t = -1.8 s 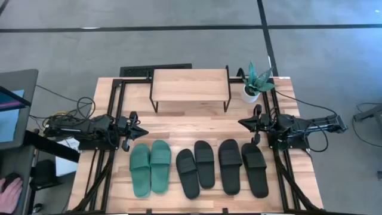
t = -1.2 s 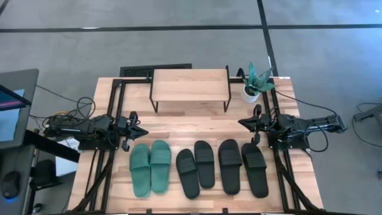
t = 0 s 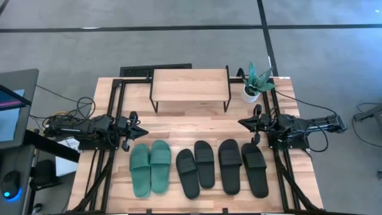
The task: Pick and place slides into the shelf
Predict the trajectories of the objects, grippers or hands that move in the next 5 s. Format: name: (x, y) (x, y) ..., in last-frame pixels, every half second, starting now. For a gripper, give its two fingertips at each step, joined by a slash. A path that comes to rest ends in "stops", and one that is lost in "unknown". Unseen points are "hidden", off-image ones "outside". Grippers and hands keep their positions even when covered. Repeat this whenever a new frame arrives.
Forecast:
robot's left gripper: (148, 133)/(148, 133) (144, 119)/(144, 119) (143, 108)/(143, 108) (146, 120)/(146, 120) (134, 116)/(134, 116) (136, 113)/(136, 113) (142, 121)/(142, 121) (143, 122)/(143, 122) stops
robot's right gripper: (238, 121)/(238, 121) (238, 121)/(238, 121) (248, 110)/(248, 110) (252, 107)/(252, 107) (239, 118)/(239, 118) (219, 129)/(219, 129) (224, 150)/(223, 146) (229, 169)/(229, 166) (230, 172)/(231, 164) (232, 171)/(232, 166) (230, 167)/(231, 162)

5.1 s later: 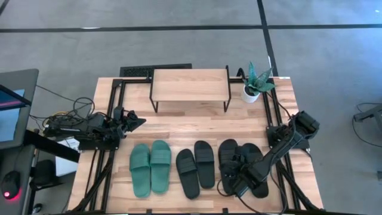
black slide sandal: (230, 167) (228, 166) (227, 164) (227, 164) (224, 162) (213, 153) (201, 125) (188, 102) (178, 87) (178, 82) (178, 82)
robot's right gripper: (229, 165)/(230, 161) (230, 166)/(230, 161) (228, 160)/(228, 156) (229, 154)/(229, 154) (226, 151)/(226, 151) (216, 141)/(216, 141) (203, 113)/(203, 113) (189, 88)/(189, 88) (180, 77)/(180, 77) (180, 71)/(180, 71) (179, 73)/(179, 73)

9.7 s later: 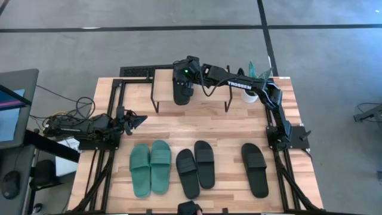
robot's right gripper: (181, 78)/(182, 73) (182, 80)/(183, 71) (195, 90)/(195, 82) (211, 108)/(211, 100) (226, 125)/(226, 118) (235, 146)/(235, 139) (251, 166)/(251, 160) (262, 172)/(262, 166) (259, 171)/(260, 166) (257, 169)/(257, 164) (255, 163)/(255, 162)

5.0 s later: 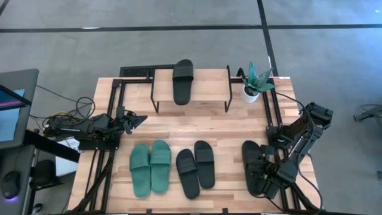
black slide sandal: (254, 168) (252, 166) (249, 163) (241, 155) (231, 139) (223, 118) (215, 96) (211, 84) (206, 85) stops
robot's right gripper: (255, 163)/(255, 162) (255, 159)/(255, 159) (253, 153)/(253, 153) (244, 145)/(244, 145) (233, 129)/(233, 129) (227, 108)/(227, 108) (217, 87)/(217, 87) (214, 75)/(214, 75) (209, 73)/(209, 73) (205, 76)/(205, 76) (204, 73)/(204, 73)

